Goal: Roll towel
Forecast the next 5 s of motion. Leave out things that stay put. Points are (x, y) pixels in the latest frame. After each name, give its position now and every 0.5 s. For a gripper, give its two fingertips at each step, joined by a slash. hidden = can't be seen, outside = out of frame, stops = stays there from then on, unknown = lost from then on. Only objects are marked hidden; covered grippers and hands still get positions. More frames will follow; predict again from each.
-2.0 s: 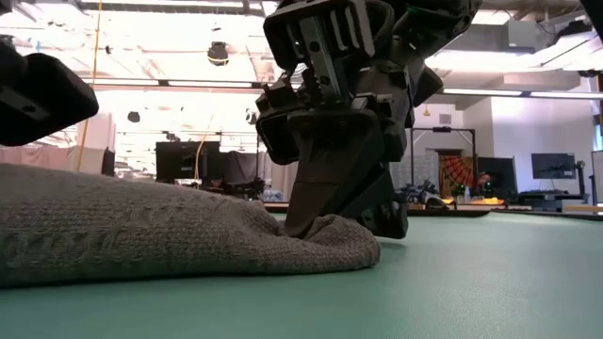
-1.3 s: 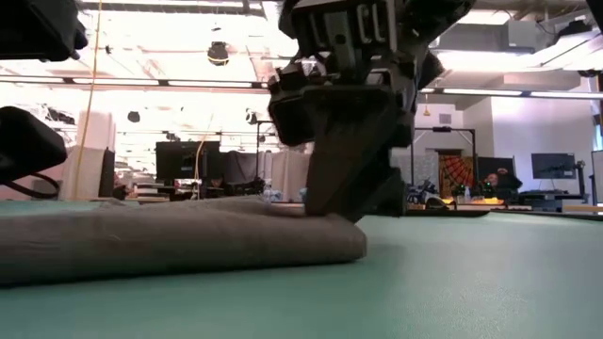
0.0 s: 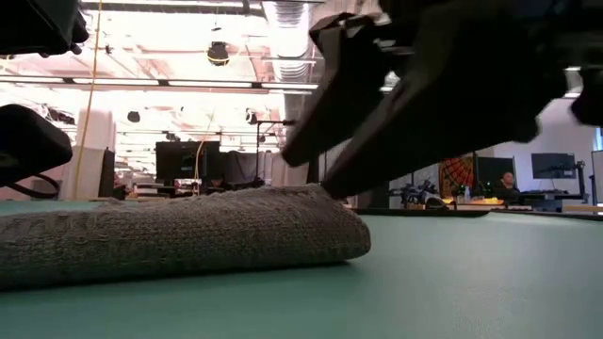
right gripper: (327, 191)/(290, 160) (313, 266)/(286, 202) (309, 256)/(292, 211) (305, 245)/(298, 221) (305, 245)/(298, 221) (305, 245)/(298, 221) (305, 245)/(298, 221) (305, 245)/(298, 221) (305, 244)/(300, 221) (318, 240)/(311, 224) (301, 232)/(305, 226)

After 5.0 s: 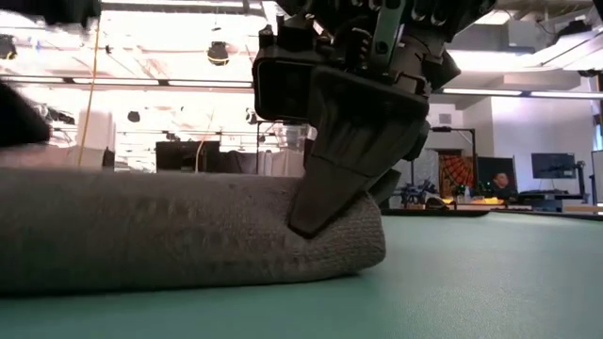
grey woven towel: (181, 232) (145, 228) (143, 223) (142, 224) (139, 226) (137, 224) (137, 221) (138, 220) (144, 226) stops
right gripper: (301, 232)/(305, 226) (329, 214)/(326, 232) (278, 118)/(281, 111) (225, 177)/(222, 146) (163, 290)/(195, 199) (157, 268)/(190, 229) (165, 245)/(204, 237) (170, 230)/(212, 235) (162, 209)/(207, 226) (234, 121)/(232, 165) (200, 137)/(193, 130)

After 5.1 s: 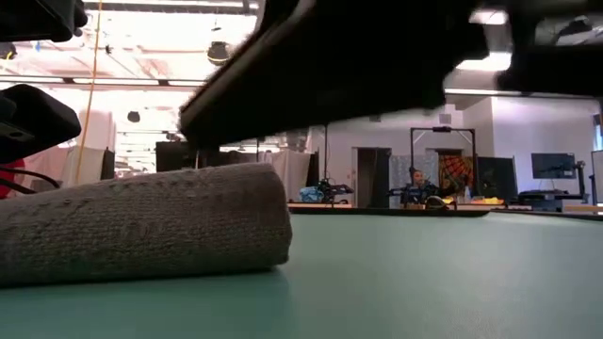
grey woven towel: (149, 226) (147, 235) (139, 231) (168, 241) (175, 239) (182, 237) (188, 235) (188, 237) (171, 249) (180, 236) (199, 223)
right gripper: (193, 140)/(185, 123) (168, 273)/(188, 193) (174, 252)/(193, 226) (224, 257)/(234, 235) (253, 225)/(247, 197) (281, 194)/(261, 159) (309, 162)/(275, 121) (290, 215)/(241, 145) (262, 291)/(247, 214) (264, 254)/(262, 209) (291, 223)/(282, 199)

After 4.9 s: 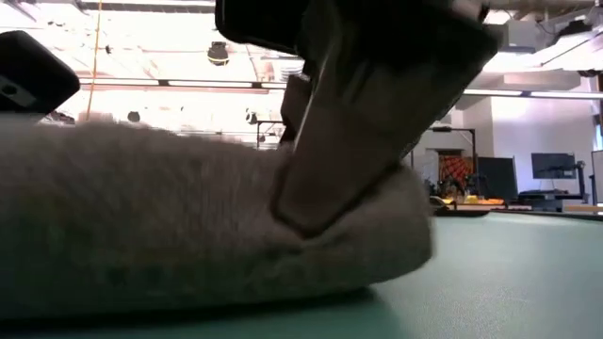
grey woven towel: (200, 222) (198, 224) (181, 235) (179, 235) (177, 235) (183, 234) (189, 232) (191, 231) (182, 232) (173, 232) (203, 245)
right gripper: (294, 224)/(283, 198) (279, 220)/(277, 205) (261, 242)/(275, 234) (261, 246)/(277, 237) (258, 247)/(275, 238) (285, 200)/(297, 209) (313, 153)/(320, 179) (330, 127)/(334, 160) (310, 188)/(316, 183) (290, 249)/(298, 205) (296, 290)/(294, 226)

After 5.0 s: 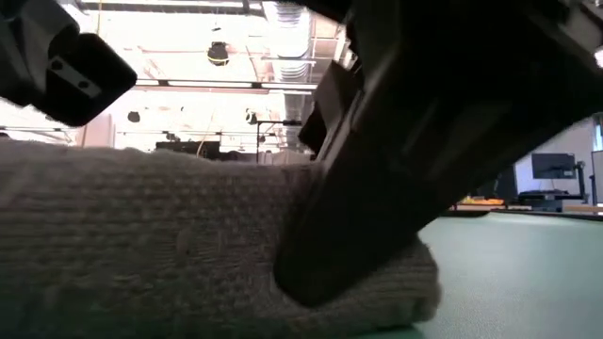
grey woven towel: (203, 245) (212, 241) (219, 247) (246, 239) (248, 241) (234, 247) (206, 241) (226, 239) (187, 230) (184, 247) (198, 249)
right gripper: (296, 290)/(294, 226) (295, 276)/(294, 234) (294, 276)/(294, 234) (450, 176)/(378, 168) (517, 114)/(393, 106) (468, 312)/(358, 188) (346, 297)/(331, 212) (337, 287)/(316, 231) (248, 232)/(294, 235) (245, 254)/(290, 247) (270, 254)/(311, 247)

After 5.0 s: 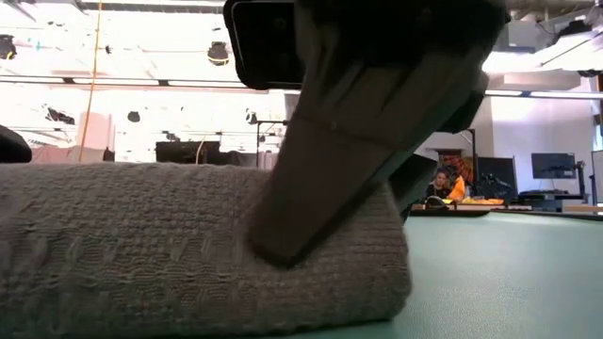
grey woven towel: (198, 249) (199, 246) (199, 244) (175, 244) (236, 218) (251, 234) (235, 260) (261, 257) (250, 239) (242, 244) (231, 250)
right gripper: (270, 254)/(311, 247) (292, 263)/(302, 219) (314, 272)/(293, 192) (272, 267)/(263, 205) (321, 164)/(304, 153) (336, 189)/(333, 189) (320, 244)/(331, 240) (376, 196)/(364, 198) (454, 103)/(400, 99) (474, 235)/(387, 179) (411, 301)/(356, 241)

